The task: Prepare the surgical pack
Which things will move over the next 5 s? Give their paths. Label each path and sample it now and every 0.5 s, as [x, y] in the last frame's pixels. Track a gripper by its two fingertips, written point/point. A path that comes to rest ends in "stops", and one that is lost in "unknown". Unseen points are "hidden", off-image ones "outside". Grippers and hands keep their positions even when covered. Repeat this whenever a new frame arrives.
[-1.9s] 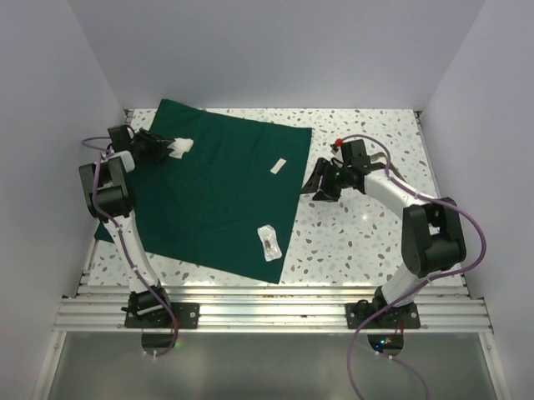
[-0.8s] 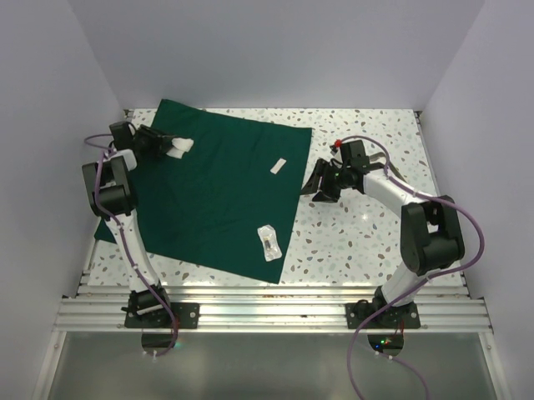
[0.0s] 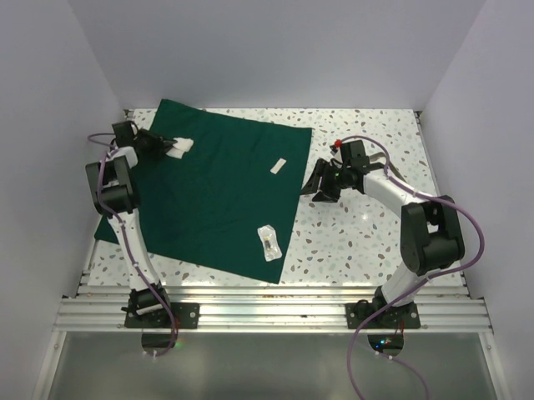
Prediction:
robot's left gripper: [176, 143]/[176, 142] [179, 137]/[179, 137] [176, 146]/[176, 146] [170, 142]/[170, 142] [170, 145]/[170, 145] [169, 146]/[169, 146] [169, 149]/[169, 149] [168, 150]/[169, 144] [164, 152]/[166, 143] [163, 156]/[166, 146] [166, 152]/[168, 143]

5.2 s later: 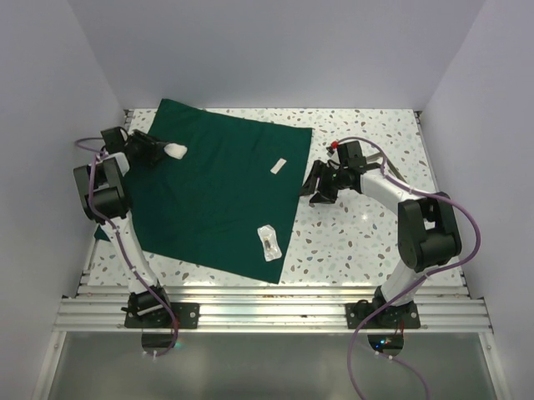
white gauze pad: [175, 151] [179, 150] [194, 149] [225, 178] [238, 193] [241, 196] [267, 187] [346, 160] [373, 154] [376, 154] [377, 162]
robot's left gripper: [167, 152]/[169, 142] [173, 146]/[173, 146] [191, 142]/[191, 142] [231, 175]/[231, 175] [240, 188]/[240, 188] [242, 188]/[242, 188] [230, 180]/[237, 177] [207, 185]/[216, 179] [209, 191]/[217, 184] stops
robot's right gripper: [298, 195]/[309, 200] [298, 194]/[309, 199] [288, 183]/[301, 186] [254, 187]/[266, 180] [245, 191]/[249, 181] [242, 201]/[243, 198] [251, 192]/[251, 192] [352, 150]/[352, 150] [369, 153]/[369, 154] [372, 156]/[372, 156] [374, 163]/[374, 163]

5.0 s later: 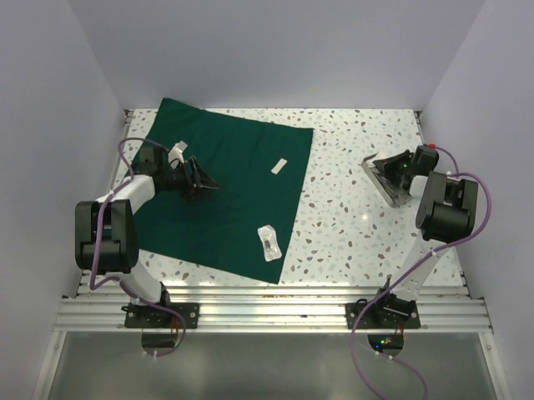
robot's left gripper: [210, 194]/[219, 186] [210, 194]/[219, 186] [211, 194]/[219, 186] [211, 194]/[219, 186] [217, 203]/[226, 196] [236, 214]/[248, 211] [252, 236]/[262, 233] [258, 237]/[265, 235] [261, 232]/[265, 230] [266, 226]/[267, 225] [270, 218]/[270, 218]
robot's right gripper: [374, 163]/[374, 163] [376, 166]/[376, 166] [374, 166]/[378, 174] [384, 165]/[388, 169] [382, 168]/[382, 168] [371, 161]/[381, 171] [321, 189]/[340, 193] [335, 222]/[355, 225] [334, 226]/[353, 228] [330, 228]/[349, 229] [303, 231]/[321, 231]

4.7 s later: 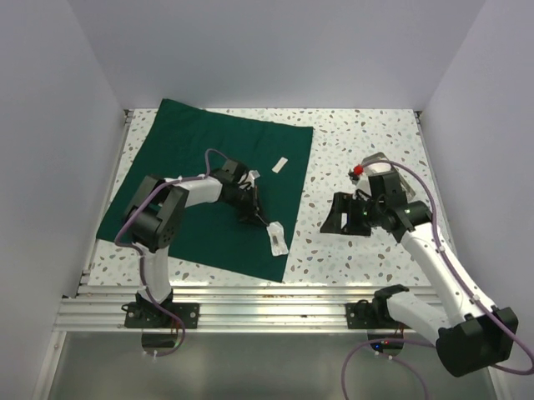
clear sealed packet: [278, 238] [277, 237] [276, 236] [275, 236] [278, 236] [288, 229] [341, 191] [386, 176] [393, 185] [390, 187] [389, 187]
robot's left gripper: [269, 224]/[269, 224] [272, 215]/[272, 215] [273, 220]/[273, 220] [275, 218]/[275, 218] [274, 221]/[274, 221] [263, 215]/[272, 206] [231, 197]/[244, 191] [226, 204]/[240, 200] [222, 203]/[236, 198] [223, 201]/[237, 196] [223, 197]/[237, 191]
robot's right gripper: [322, 230]/[340, 231] [290, 236]/[311, 233] [274, 241]/[295, 234] [266, 238]/[287, 232] [269, 236]/[280, 234] [275, 236]/[283, 234] [347, 174]/[357, 173] [384, 175]/[393, 171] [391, 184]/[402, 179] [384, 186]/[406, 177] [384, 164]/[410, 163]

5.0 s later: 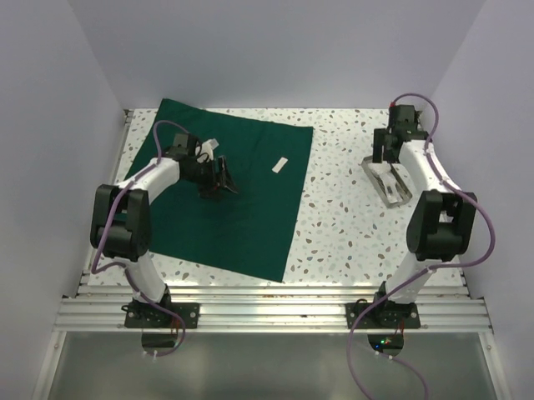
small white strip: [279, 165] [279, 165] [279, 165] [279, 165] [280, 165] [281, 166] [282, 169] [284, 172] [285, 175] [288, 178] [288, 179]
robot's left gripper: [223, 197]/[237, 191] [244, 178]/[251, 175] [272, 168]/[279, 165] [272, 169]/[279, 166] [274, 167]/[280, 165] [278, 169]/[279, 169] [278, 176]/[278, 176] [277, 170]/[277, 170] [282, 177]/[282, 177] [285, 181]/[285, 181] [285, 181]/[285, 181]
robot's right gripper: [382, 162]/[408, 161] [313, 150]/[332, 155] [316, 185]/[335, 190] [316, 184]/[334, 188] [315, 186]/[334, 190] [314, 187]/[333, 190] [307, 175]/[325, 183] [283, 165]/[300, 179] [280, 170]/[296, 182] [280, 172]/[293, 182] [283, 176]/[289, 181]

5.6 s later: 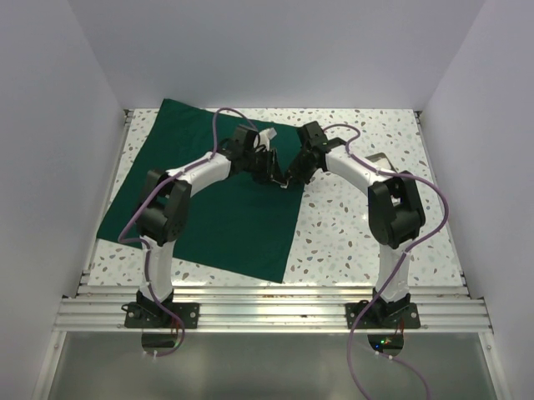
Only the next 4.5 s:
white gauze pad: [379, 167] [379, 167] [379, 167] [379, 167] [379, 167] [380, 167] [384, 161] [378, 157] [331, 151] [255, 156]
clear sealed packet: hidden hidden [389, 187] [389, 187] [389, 187] [391, 187] [388, 181] [377, 177] [332, 174] [264, 179]
small white strip: [288, 179] [321, 178] [376, 174] [386, 187] [387, 185] [390, 183] [388, 179] [379, 175] [334, 171] [264, 177]
metal instrument tray: [386, 181] [386, 181] [386, 181] [386, 181] [386, 181] [388, 180] [387, 175] [379, 170] [333, 165] [261, 171]
robot's left gripper: [282, 184]/[286, 183] [252, 171]/[261, 169] [240, 192]/[249, 189] [231, 190]/[239, 187] [232, 189]/[240, 186] [232, 189]/[240, 186] [232, 191]/[240, 187] [223, 191]/[232, 187] [196, 199]/[208, 193] [174, 205]/[186, 198]
robot's right gripper: [284, 180]/[287, 182] [306, 182]/[309, 184] [391, 171]/[396, 171] [390, 186]/[399, 183] [404, 174]/[412, 173] [403, 183]/[410, 183] [401, 183]/[403, 183] [398, 185]/[398, 185] [352, 173]/[352, 173] [267, 179]/[267, 179]

